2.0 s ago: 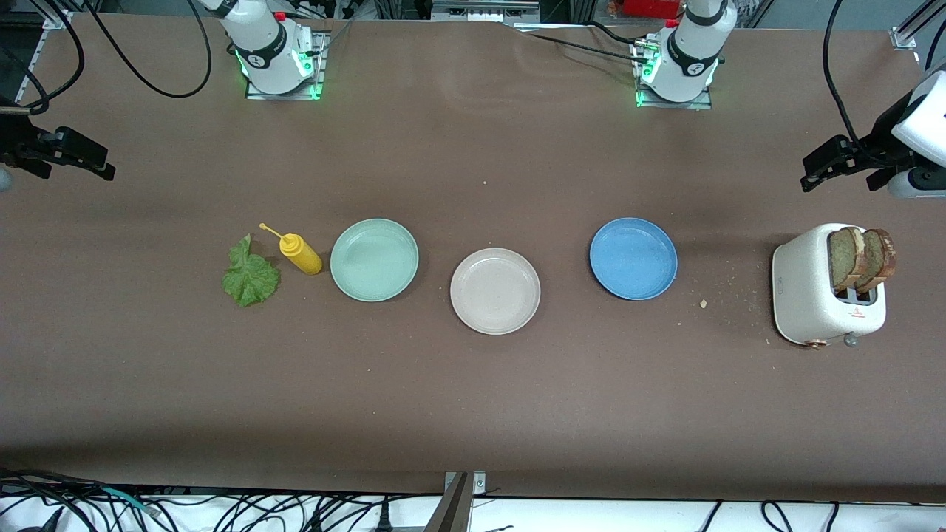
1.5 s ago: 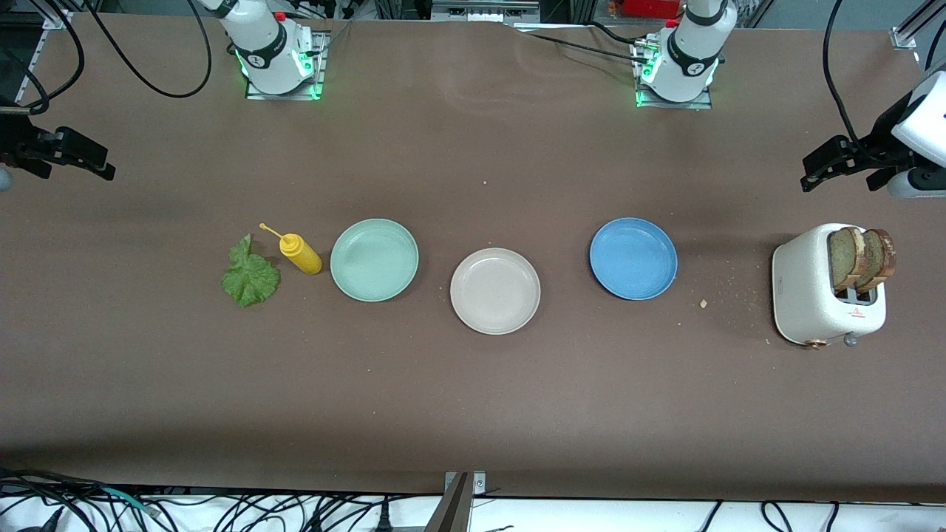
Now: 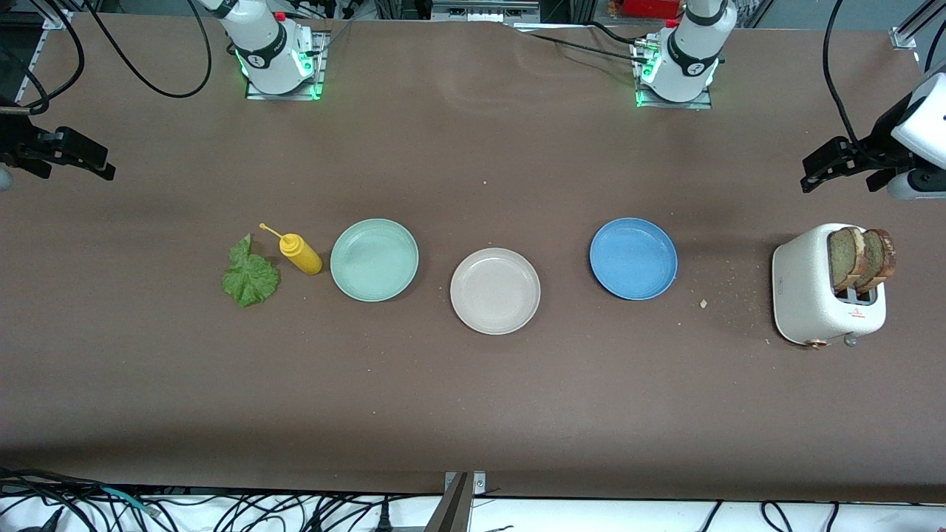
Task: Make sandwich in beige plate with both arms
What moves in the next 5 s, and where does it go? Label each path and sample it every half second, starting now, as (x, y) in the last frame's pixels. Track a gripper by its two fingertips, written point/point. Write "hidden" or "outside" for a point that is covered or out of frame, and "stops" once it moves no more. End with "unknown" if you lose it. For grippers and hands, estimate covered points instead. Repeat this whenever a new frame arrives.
robot's left gripper: (806, 186)/(867, 185) (829, 190)/(890, 190) (850, 210)/(910, 213) (839, 241)/(894, 243) (835, 253)/(887, 256) (826, 257)/(875, 260) (823, 258)/(870, 260) (831, 259)/(856, 261) (845, 261)/(852, 261) (891, 258)/(897, 259) (874, 245)/(880, 246)

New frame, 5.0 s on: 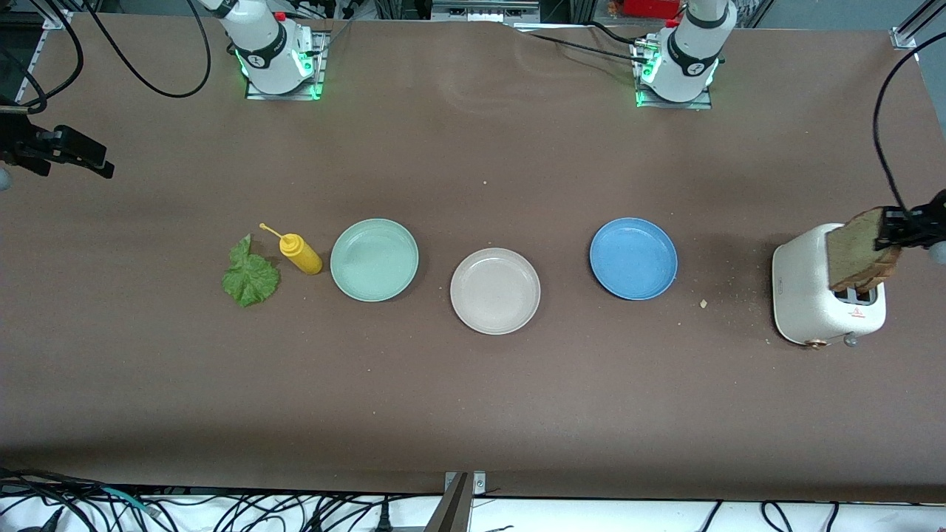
bread slice: (857, 248) (728, 250) (607, 244) (545, 265) (506, 272) (495, 275) (494, 279) stops
robot's left gripper: (876, 245)/(882, 246) (740, 250)/(743, 252) (618, 249)/(621, 250) (556, 271)/(559, 271) (510, 276)/(513, 277) (498, 280)/(501, 280) (499, 281)/(503, 282) (500, 283)/(521, 287) (529, 299)/(557, 303) (595, 309)/(628, 315) (673, 299)/(713, 306)
robot's right gripper: (50, 170)/(109, 173) (50, 170)/(108, 172) (49, 170)/(108, 172) (49, 170)/(108, 172) (49, 170)/(108, 172) (49, 170)/(108, 172) (49, 170)/(108, 172) (49, 170)/(108, 172) (49, 170)/(108, 172) (50, 170)/(109, 172) (77, 173)/(132, 174)

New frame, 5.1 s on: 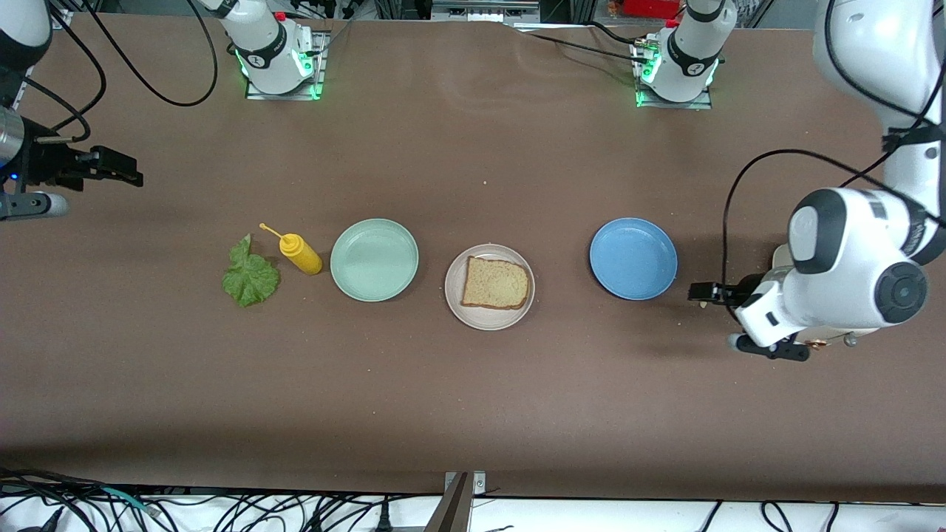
yellow mustard bottle: (299, 253) (299, 253) (299, 253) (299, 253) (299, 253) (299, 253) (299, 253) (298, 254) (293, 256) (286, 262) (331, 274)
robot's left gripper: (689, 294)/(730, 302) (748, 270)/(796, 277) (787, 249)/(842, 256) stops
robot's right gripper: (83, 183)/(138, 180) (110, 234)/(155, 208) (138, 266)/(163, 226) (181, 287)/(195, 245) (231, 281)/(234, 241) (274, 276)/(272, 237) (292, 273)/(290, 235) (307, 266)/(305, 241) (304, 263)/(303, 252) (290, 260)/(289, 257) (333, 277)/(333, 275)

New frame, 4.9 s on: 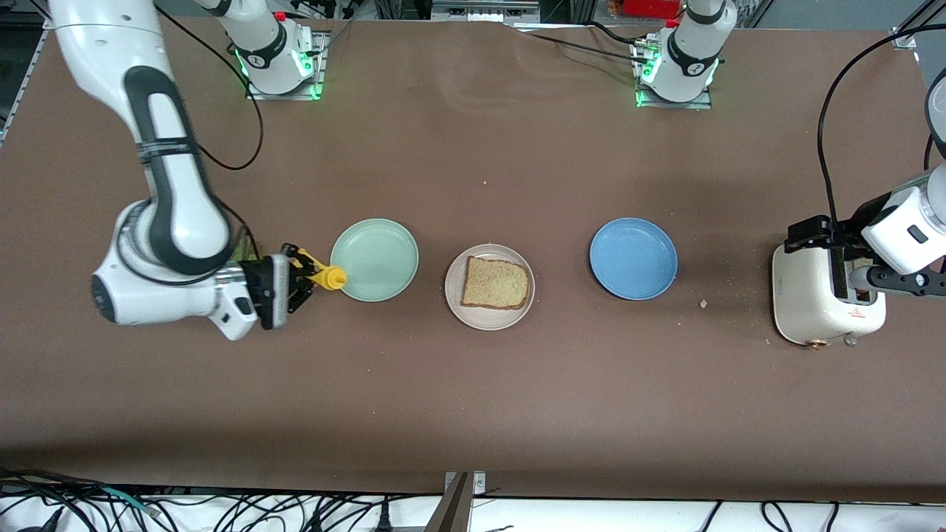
yellow mustard bottle: (324, 275) (369, 268) (396, 256) (409, 240) (410, 239) (391, 246) (363, 255) (330, 258) (297, 244) (287, 249) (292, 251)
robot's right gripper: (326, 275)/(326, 273) (358, 274)/(359, 272) (386, 262)/(387, 260) (418, 244)/(419, 242) (408, 247)/(408, 245) (392, 252)/(392, 250) (344, 271)/(345, 268) (326, 256)/(326, 254) (304, 241)/(303, 239) (292, 249)/(292, 247) (302, 248)/(302, 246)

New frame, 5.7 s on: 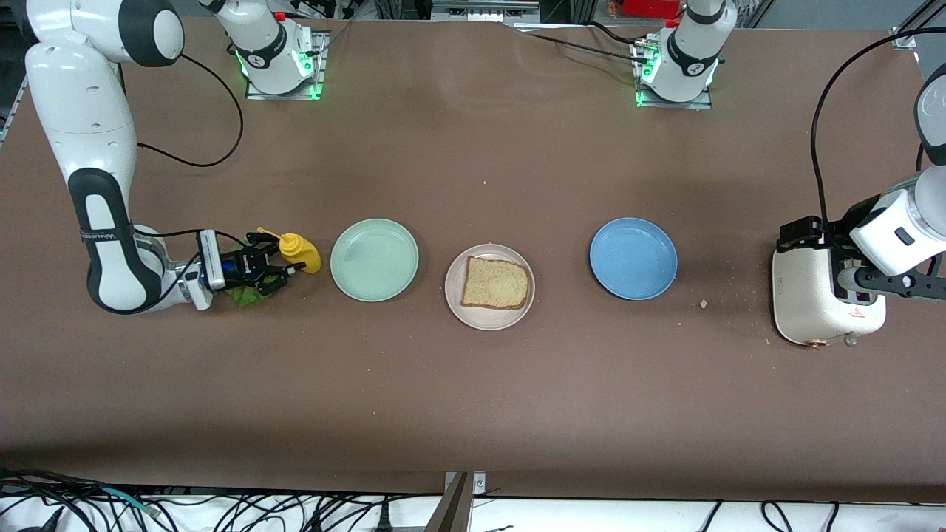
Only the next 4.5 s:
green lettuce leaf: (250, 275) (250, 275) (250, 275) (250, 275) (250, 275) (250, 275) (249, 274) (248, 273) (242, 272) (229, 275)
robot's right gripper: (305, 261)/(301, 243) (258, 275)/(249, 237) (208, 271)/(203, 230) (184, 287)/(199, 253) (204, 295)/(229, 272) (224, 295)/(253, 273) (223, 290)/(253, 268) (233, 284)/(255, 268) (245, 276)/(251, 271) (234, 281)/(238, 278)

